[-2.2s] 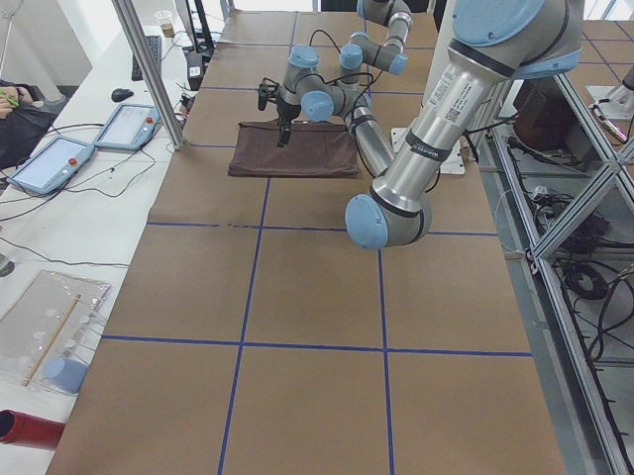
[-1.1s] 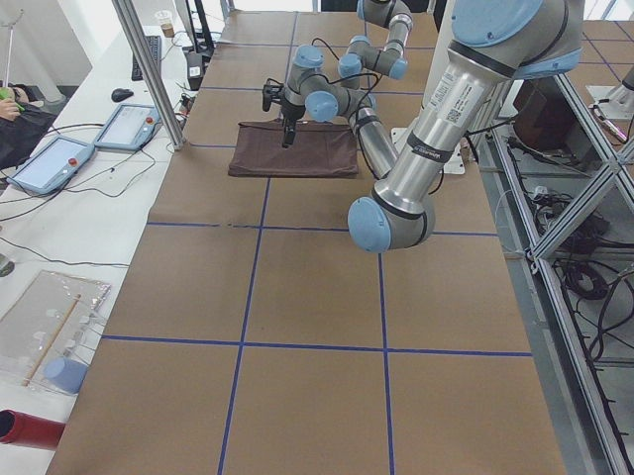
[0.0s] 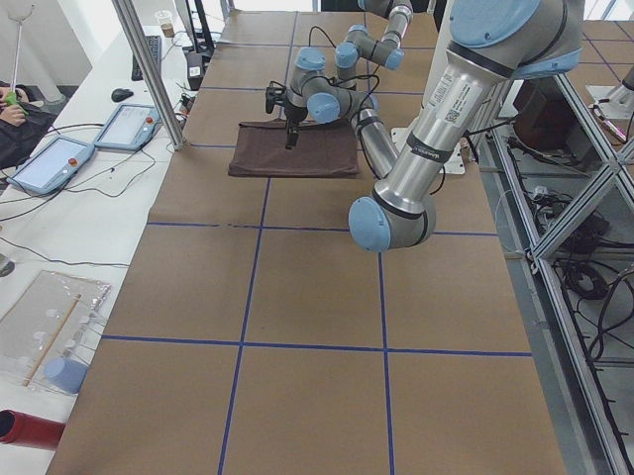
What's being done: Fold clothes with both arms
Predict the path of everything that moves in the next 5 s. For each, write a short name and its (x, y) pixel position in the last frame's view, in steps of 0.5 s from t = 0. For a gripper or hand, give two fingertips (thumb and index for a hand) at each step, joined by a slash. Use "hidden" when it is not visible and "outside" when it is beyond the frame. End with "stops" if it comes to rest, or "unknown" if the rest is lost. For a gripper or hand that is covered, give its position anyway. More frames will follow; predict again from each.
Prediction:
robot's left gripper: (288, 149)/(288, 130) (289, 149)/(290, 130) (306, 163)/(304, 144) (346, 172)/(338, 155) (359, 176)/(350, 160) (358, 177)/(351, 166) (355, 172)/(355, 172) (355, 167)/(355, 166) stops
robot's right gripper: (350, 120)/(347, 105) (349, 113)/(346, 98) (334, 106)/(332, 94) (327, 99)/(325, 89) (325, 96)/(324, 86) (325, 96)/(324, 86) (325, 96)/(324, 86) (333, 104)/(336, 94) (347, 122)/(356, 112) (348, 131)/(358, 121) (348, 133)/(358, 122)

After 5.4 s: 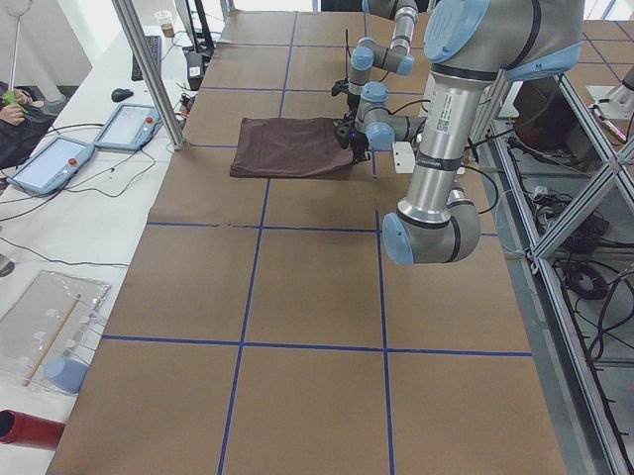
brown cloth: (294, 147) (295, 147) (298, 147) (300, 147) (315, 150) (309, 151) (301, 151) (294, 151) stops
hand on the right: (21, 97)/(30, 103) (21, 97)/(30, 103) (21, 97)/(30, 103) (21, 97)/(30, 103) (22, 97)/(31, 103) (30, 98)/(40, 103) (33, 100)/(44, 104) (24, 102)/(34, 109) (25, 101)/(35, 108) (26, 100)/(36, 107) outside
robot's left gripper: (355, 164)/(355, 163) (355, 164)/(354, 163) (354, 163)/(354, 163) (359, 157)/(359, 156) (380, 146)/(379, 145) (367, 144)/(367, 143) (319, 148)/(319, 148) (270, 166)/(269, 162) (257, 173)/(253, 155) (244, 178)/(245, 157) (210, 230)/(226, 209)
robot's right gripper: (348, 133)/(357, 123) (350, 132)/(354, 127) (350, 130)/(351, 130) (354, 125)/(355, 125) (369, 120)/(369, 119) (351, 114)/(352, 114) (312, 115)/(313, 115) (274, 124)/(277, 123) (254, 111)/(265, 105) (245, 81)/(253, 72) (263, 40)/(265, 31)

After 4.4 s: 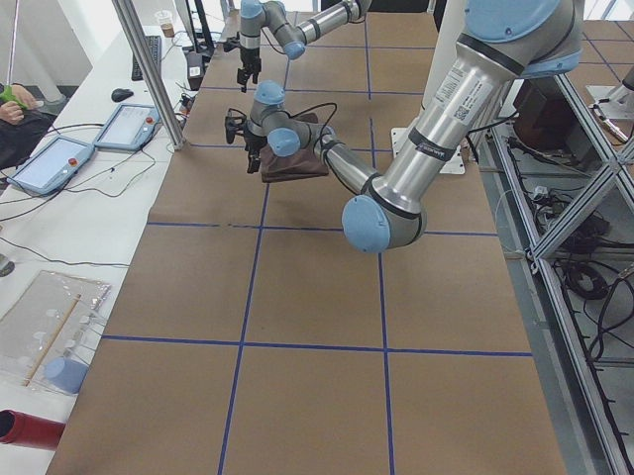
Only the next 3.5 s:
hand on the left: (17, 104)/(23, 110) (21, 106)/(27, 113) (25, 108)/(32, 116) stops
robot's left gripper: (250, 173)/(248, 152) (221, 210)/(231, 189) (207, 282)/(231, 260) (214, 326)/(237, 300) (234, 329)/(253, 299) (241, 327)/(258, 297) (245, 330)/(262, 300) (249, 335)/(266, 304)
robot's right gripper: (245, 93)/(255, 85) (255, 51)/(258, 41) (282, 17)/(282, 10) (303, 11)/(302, 4) (317, 6)/outside (321, 7)/outside (322, 8)/(322, 0) (326, 9)/(327, 2)

